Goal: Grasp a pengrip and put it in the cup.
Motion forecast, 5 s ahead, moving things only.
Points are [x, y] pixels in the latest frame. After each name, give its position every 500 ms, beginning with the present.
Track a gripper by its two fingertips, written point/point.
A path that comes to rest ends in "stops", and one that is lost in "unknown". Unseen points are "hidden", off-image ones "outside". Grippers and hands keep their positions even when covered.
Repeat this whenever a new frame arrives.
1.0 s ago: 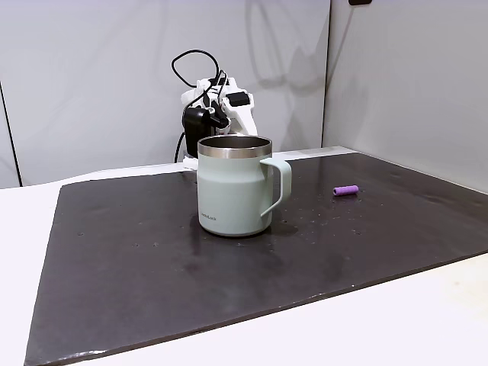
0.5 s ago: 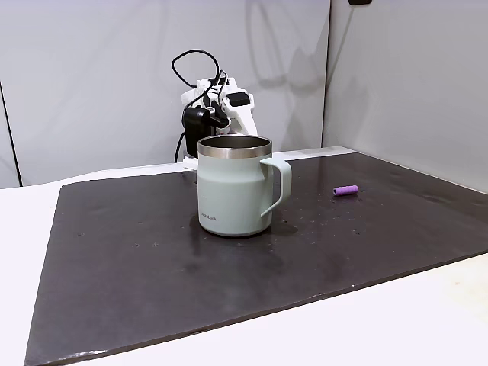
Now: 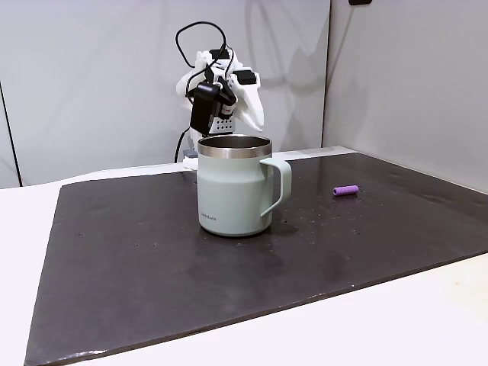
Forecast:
purple pen grip: [345, 191] [345, 191] [345, 191] [345, 191] [345, 190] [345, 190] [342, 153] [338, 116] [314, 104] [277, 108] [240, 111]
robot gripper: [262, 127]/[259, 130] [291, 97]/[286, 99] [324, 130]/[313, 129] [357, 163]/[339, 159] [356, 180]/[341, 175] [355, 196]/[343, 190] [351, 157]/[340, 154] [346, 118]/[336, 117] [323, 101]/[314, 101] [286, 99]/[279, 99] [249, 97]/[245, 97]

